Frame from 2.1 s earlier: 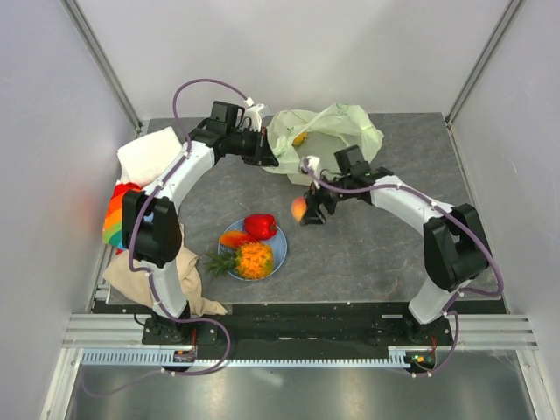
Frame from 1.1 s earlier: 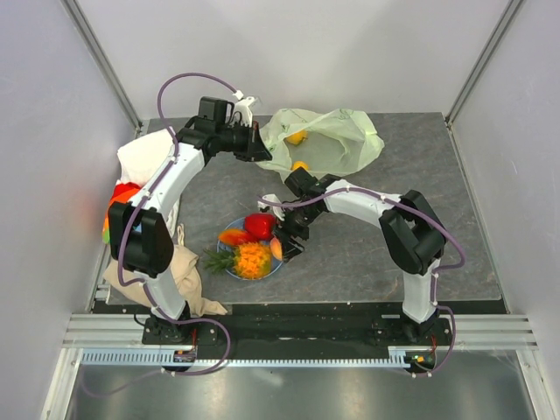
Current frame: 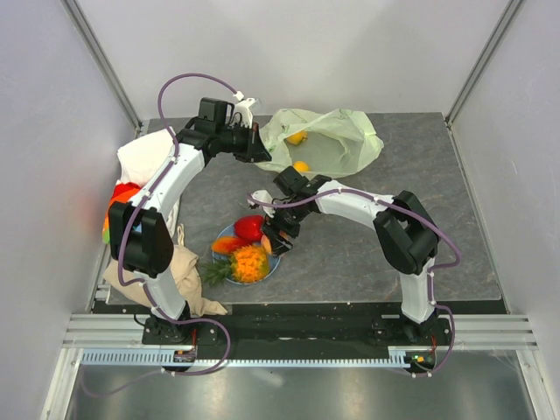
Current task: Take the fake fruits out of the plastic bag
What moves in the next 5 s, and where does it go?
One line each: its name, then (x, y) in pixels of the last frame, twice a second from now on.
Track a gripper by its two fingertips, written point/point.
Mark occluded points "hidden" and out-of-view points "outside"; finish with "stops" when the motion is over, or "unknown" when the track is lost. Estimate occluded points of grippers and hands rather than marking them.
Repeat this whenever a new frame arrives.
yellow-orange peach: (297, 136) (297, 136) (297, 136) (297, 136) (302, 144) (316, 159) (328, 167) (325, 165) (321, 165) (319, 163) (321, 160)
small yellow citrus fruit: (301, 167) (301, 167) (301, 167) (299, 167) (305, 172) (323, 175) (340, 171) (332, 176) (327, 174) (325, 171) (326, 168)
pale green plastic bag: (322, 144) (322, 144) (322, 144) (321, 145) (326, 153) (330, 161) (324, 160) (326, 160) (327, 158) stops
green pear: hidden hidden hidden hidden hidden hidden hidden (524, 395) (494, 368) (477, 367) (480, 364)
pink-red peach: hidden hidden hidden hidden hidden hidden hidden hidden (457, 409) (469, 402) (458, 392)
robot's left gripper: (271, 158)/(271, 158) (271, 158)/(271, 158) (271, 158)/(271, 158) (272, 158)/(272, 158) (272, 152)/(272, 152) (272, 178)/(272, 178) (274, 188)/(274, 188) (280, 190)/(280, 190) stops
robot's right gripper: (273, 256)/(278, 240) (272, 257)/(278, 237) (278, 256)/(282, 234) (295, 190)/(302, 172) (319, 177)/(332, 166) (364, 170)/(384, 157) (327, 187)/(346, 178) (322, 166)/(342, 157) (316, 176)/(336, 168) (312, 168)/(332, 161) (312, 163)/(329, 159)

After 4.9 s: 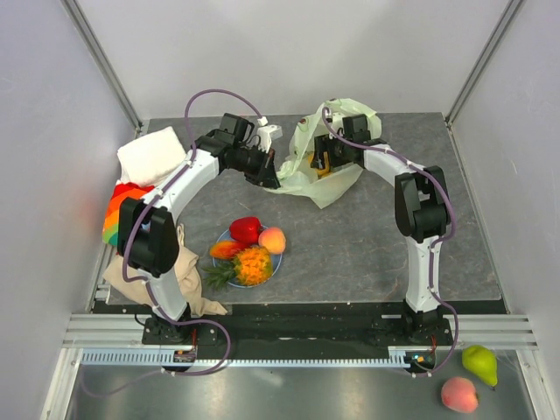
yellow-orange peach: (318, 162) (327, 154) (333, 155) (344, 161) (344, 164) (344, 168) (343, 168) (339, 163) (338, 155) (331, 144) (314, 132)
small yellow citrus fruit: (324, 170) (332, 164) hidden hidden hidden hidden hidden hidden hidden hidden (335, 147)
pale green plastic bag: (326, 156) (333, 156) (339, 158) (346, 160) (347, 160) (347, 159) (348, 159) (349, 156) (353, 147) (352, 148) (347, 160)
green pear: (480, 364) (479, 365) (480, 366) (472, 401) hidden hidden hidden hidden hidden hidden hidden
pink-red peach: (459, 395) (456, 385) (452, 380) hidden hidden hidden hidden hidden hidden hidden hidden
robot's left gripper: (280, 187)/(280, 187) (281, 186)/(281, 186) (285, 173)/(285, 173) (284, 179)/(284, 179) (286, 184)/(286, 184) (285, 188)/(285, 188) (289, 190)/(289, 190) (288, 192)/(288, 192) (288, 174)/(288, 174) (287, 138)/(287, 138) (288, 144)/(288, 144)
robot's right gripper: (312, 166)/(329, 161) (319, 144)/(336, 139) (328, 161)/(347, 151) (338, 169)/(358, 161) (329, 169)/(352, 165) (330, 165)/(353, 168) (330, 160)/(349, 169) (333, 162)/(347, 168) (327, 150)/(338, 154) (324, 183)/(337, 173) (304, 139)/(318, 122)

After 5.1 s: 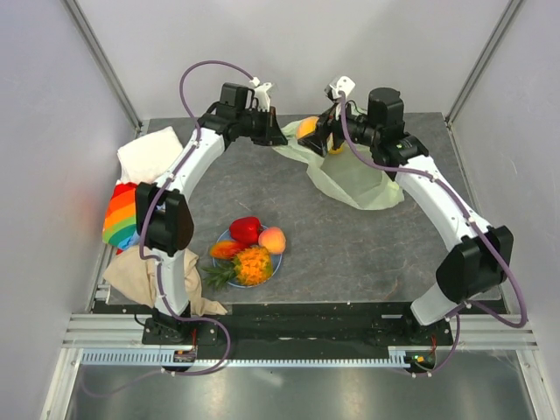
yellow-orange peach: (310, 130) (274, 171) (247, 200) (236, 232) (234, 239) (210, 225) (192, 186) (194, 177) (196, 190) (200, 200) (202, 204)
small yellow citrus fruit: (336, 146) hidden (312, 143) (301, 144) (303, 144) (303, 144) hidden (311, 144) stops
pale green plastic bag: (347, 162) (340, 164) (311, 160) (308, 158) (309, 158) (308, 159) (299, 166) (310, 158) (321, 159) (326, 159) (326, 159)
robot's left gripper: (287, 142)/(287, 142) (274, 132)/(274, 132) (257, 126)/(257, 126) (258, 132)/(258, 132) (257, 137)/(257, 137) (257, 136)/(257, 136) (236, 128)/(258, 131) (188, 144)/(215, 146) (184, 176)/(210, 179) (188, 194)/(213, 197) (197, 202)/(211, 204)
robot's right gripper: (301, 140)/(314, 122) (268, 183)/(274, 162) (242, 208)/(247, 189) (234, 242)/(237, 225) (232, 250)/(236, 229) (231, 248)/(236, 227) (247, 192)/(258, 169) (289, 153)/(307, 140) (294, 153)/(312, 145) stops

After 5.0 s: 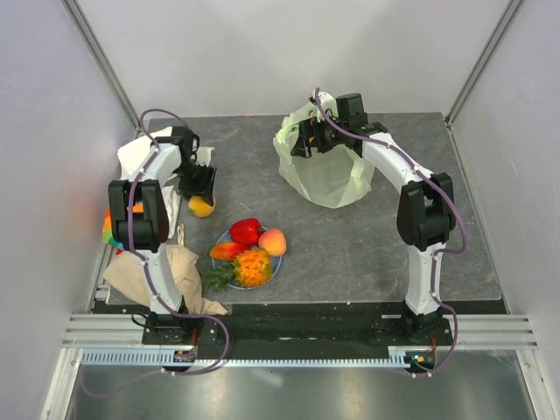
yellow-orange peach: (201, 204) (217, 201) (235, 235) stops
small yellow citrus fruit: (311, 140) (312, 140) hidden hidden hidden hidden (305, 142) (306, 141) (305, 143) (302, 144) (293, 161)
robot's left gripper: (197, 202)/(211, 204) (214, 197)/(226, 203) (233, 231)/(241, 237) (231, 232)/(241, 238) (231, 233)/(240, 239) (230, 231)/(242, 240) (230, 219)/(243, 230) (230, 194)/(245, 204) (274, 133)/(290, 148) (297, 134)/(297, 134) (282, 146)/(282, 146)
robot's right gripper: (292, 153)/(310, 145) (296, 152)/(314, 144) (296, 154)/(315, 146) (296, 155)/(315, 147) (296, 155)/(314, 147) (296, 157)/(315, 149) (300, 160)/(318, 150) (309, 156)/(331, 146) (305, 157)/(327, 147) (306, 157)/(327, 146) (348, 150)/(373, 137)

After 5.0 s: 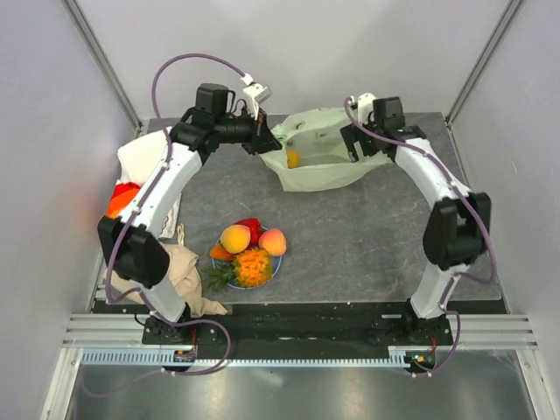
small yellow citrus fruit: (292, 159) (306, 179) (308, 190) (304, 193) (301, 189) (296, 187) (291, 185) (288, 187) (288, 186) (298, 171) (317, 179)
pale green plastic bag: (324, 150) (330, 174) (329, 189) (324, 196) (323, 185) (321, 179) (318, 178) (316, 178) (312, 179) (319, 174) (332, 182)
robot's left gripper: (282, 147)/(282, 147) (278, 181)/(278, 181) (266, 194)/(266, 194) (260, 187)/(260, 187) (269, 193)/(269, 193) (269, 194)/(269, 194) (269, 194)/(269, 194) (268, 196)/(268, 196) (267, 198)/(267, 198) (263, 196)/(263, 196) (272, 192)/(272, 192)
robot's right gripper: (348, 154)/(373, 141) (303, 178)/(316, 164) (317, 210)/(328, 193) (328, 223)/(338, 201) (301, 200)/(312, 183) (291, 182)/(305, 167) (288, 177)/(304, 164) (281, 183)/(296, 170) (277, 189)/(292, 178) (292, 180)/(302, 173) (313, 184)/(325, 175)

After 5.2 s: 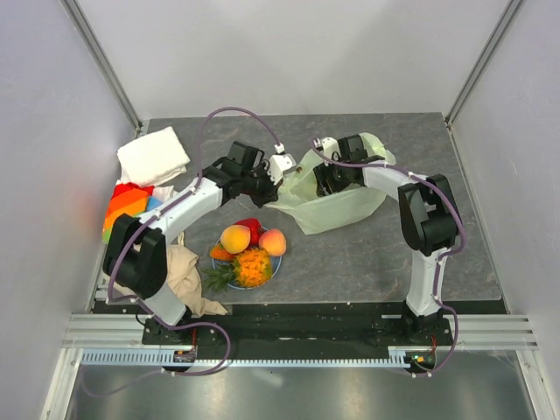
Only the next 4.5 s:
small yellow citrus fruit: (324, 185) (335, 185) (334, 182) (339, 170) (332, 156) (287, 192) (260, 237) (265, 246) stops
pale green plastic bag: (336, 186) (339, 189) (338, 189) (339, 188) (338, 177) (333, 173) stops
robot's left gripper: (278, 198)/(278, 198) (283, 199)/(283, 199) (283, 198)/(283, 198) (284, 188)/(284, 188) (283, 144)/(290, 150) (227, 135)/(253, 151) (182, 164)/(212, 179) (179, 171)/(209, 184) (183, 169)/(212, 182) (179, 177)/(208, 184)
robot's right gripper: (319, 193)/(331, 185) (324, 197)/(344, 187) (325, 194)/(344, 185) (329, 180)/(340, 171) (324, 164)/(335, 152) (279, 200)/(284, 183) (251, 240)/(255, 223) (249, 249)/(254, 233) (247, 223)/(256, 200) (299, 173)/(325, 152)

